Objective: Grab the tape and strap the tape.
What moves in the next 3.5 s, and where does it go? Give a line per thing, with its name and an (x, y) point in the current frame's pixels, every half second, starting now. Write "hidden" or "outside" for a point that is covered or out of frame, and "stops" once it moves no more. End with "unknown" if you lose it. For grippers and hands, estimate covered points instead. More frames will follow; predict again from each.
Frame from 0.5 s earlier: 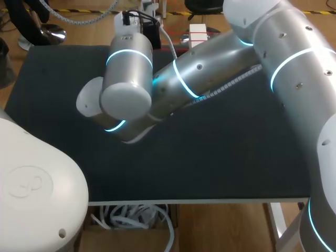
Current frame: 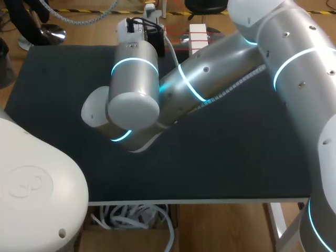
thin red tape strip: (169, 18) (165, 17) (162, 16) (162, 16) (156, 17) (134, 25) (122, 36) (112, 45)
robot's left gripper: outside outside outside outside (135, 0) (113, 12) (101, 22) (93, 29)
robot's right gripper: (152, 7) (177, 5) (196, 3) (199, 3) stops

